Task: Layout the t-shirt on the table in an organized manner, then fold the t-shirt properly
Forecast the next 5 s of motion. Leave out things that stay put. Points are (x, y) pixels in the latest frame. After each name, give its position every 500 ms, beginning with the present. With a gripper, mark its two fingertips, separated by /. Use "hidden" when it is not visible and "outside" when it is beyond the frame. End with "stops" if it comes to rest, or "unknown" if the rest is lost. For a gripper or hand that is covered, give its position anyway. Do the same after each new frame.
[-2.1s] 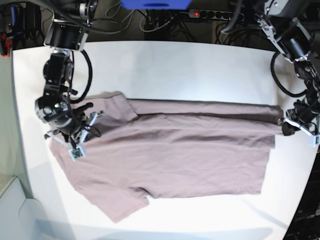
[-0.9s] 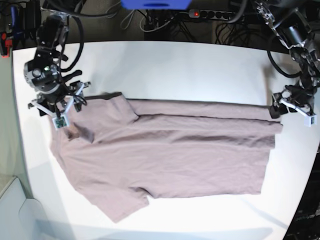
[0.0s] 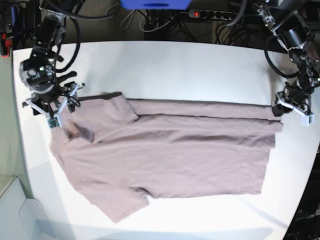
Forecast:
mauve t-shirt: (161, 150) (161, 150) (161, 150) (161, 149) (160, 148) (161, 148) (161, 131) (161, 118) (160, 114) stops
robot's left gripper: (281, 114)/(275, 116) (278, 115)/(278, 115) (278, 114)/(278, 114) (279, 113)/(278, 113) (303, 117)/(302, 117) (307, 133)/(307, 133) (299, 97)/(298, 97) (289, 69)/(289, 69) (293, 67)/(283, 67) (312, 82)/(296, 82) (319, 126)/(302, 127)
robot's right gripper: (72, 111)/(55, 115) (62, 107)/(45, 110) (61, 105)/(47, 107) (54, 104)/(53, 104) (39, 123)/(38, 123) (36, 134)/(35, 135) (46, 90)/(45, 91) (50, 64)/(49, 65) (50, 58)/(39, 63) (28, 69)/(12, 73) (48, 133)/(29, 142)

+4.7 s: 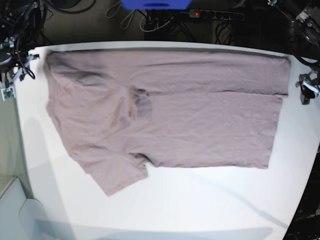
mauve t-shirt: (160, 113) (160, 113) (160, 113) (160, 113) (160, 113) (161, 113) (161, 113) (161, 113) (161, 111) (161, 107) (163, 101)
robot's left gripper: outside/(303, 101) (314, 126)/(297, 126) (316, 120)/(300, 121) (304, 138)/(289, 140) (265, 163)/(250, 164) (277, 154)/(262, 157) (270, 152)/(256, 155) (264, 151)/(263, 152) (263, 146)/(262, 146) (270, 149)/(270, 149) (272, 141)/(271, 141)
robot's right gripper: (21, 78)/(5, 81) (65, 149)/(47, 157) (82, 157)/(66, 160) (80, 154)/(69, 154) (76, 153)/(75, 154) (76, 153)/(74, 153) (76, 153)/(75, 153) (76, 153)/(75, 153) (73, 153)/(72, 153) (72, 150)/(70, 150) (66, 144)/(64, 145)

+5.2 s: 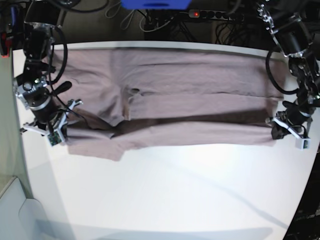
mauve t-shirt: (163, 99) (162, 91) (161, 84) (160, 78) (160, 76) stops
robot's left gripper: (274, 138)/(273, 138) (281, 135)/(280, 135) (289, 118)/(288, 118) (289, 100)/(288, 100) (286, 83)/(285, 83) (277, 81)/(273, 81) (281, 84)/(270, 83) stops
robot's right gripper: (65, 140)/(63, 141) (56, 119)/(54, 120) (60, 98)/(58, 99) (61, 86)/(59, 87) (63, 78)/(61, 79) (65, 68)/(64, 69) (57, 57)/(42, 65) (52, 91)/(35, 98) (75, 112)/(60, 119) (90, 107)/(75, 113) (87, 108)/(80, 111)

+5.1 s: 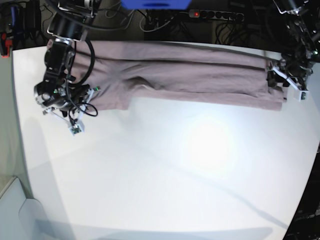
mauve t-shirt: (162, 74) (161, 74) (162, 73) (162, 74) (164, 77) (166, 81) stops
robot's left gripper: (280, 84)/(268, 83) (280, 84)/(268, 84) (280, 84)/(268, 84) (282, 87)/(265, 86) (291, 97)/(267, 94) (304, 83)/(281, 82) (297, 86)/(274, 85) (299, 90)/(276, 90) (293, 95)/(272, 97) (282, 95)/(280, 95) (282, 98)/(280, 98)
robot's right gripper: (84, 108)/(82, 109) (67, 106)/(66, 107) (67, 76)/(66, 76) (77, 72)/(76, 73) (79, 77)/(78, 77) (82, 79)/(81, 79) (82, 80)/(81, 80) (82, 81)/(81, 81) stops

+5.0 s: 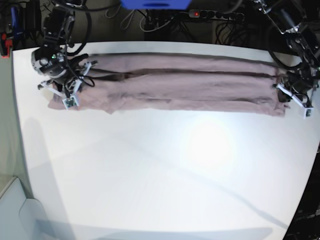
mauve t-shirt: (165, 83) (157, 83) (146, 83) (140, 83) (138, 83) (139, 83) (139, 82) stops
robot's left gripper: (282, 99)/(280, 99) (261, 100)/(259, 100) (207, 100)/(205, 99) (163, 96)/(161, 95) (157, 93)/(155, 92) (160, 99)/(150, 95) (222, 108)/(213, 106) (226, 95)/(218, 94) (226, 92)/(218, 91) stops
robot's right gripper: (82, 83)/(81, 83) (82, 84)/(81, 84) (82, 84)/(81, 84) (82, 84)/(81, 84) (82, 84)/(81, 84) (82, 83)/(82, 84) (82, 81)/(75, 84) (68, 80)/(52, 85) (59, 71)/(40, 74) (69, 70)/(51, 72) (71, 69)/(52, 72)

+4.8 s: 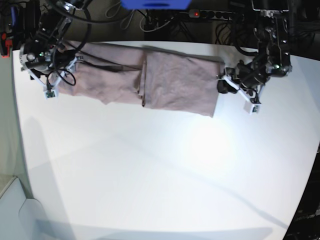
mauve t-shirt: (140, 77) (139, 82) (143, 82) (153, 84) (164, 85) (174, 87) (182, 85) (183, 85) (186, 85) (190, 83) (190, 83)
robot's left gripper: (228, 92)/(219, 91) (228, 92)/(219, 90) (250, 92)/(241, 92) (254, 85)/(246, 86) (253, 87)/(245, 88) (253, 85)/(245, 86) (249, 88)/(242, 90) (239, 92)/(232, 93) stops
robot's right gripper: (70, 69)/(51, 71) (75, 79)/(60, 81) (72, 83)/(70, 84) (55, 92)/(54, 92) (93, 95)/(91, 96) (140, 100)/(139, 101) (177, 91)/(176, 92) (201, 85)/(201, 86) (209, 88)/(209, 89) (215, 83)/(215, 84) (230, 68)/(226, 83)

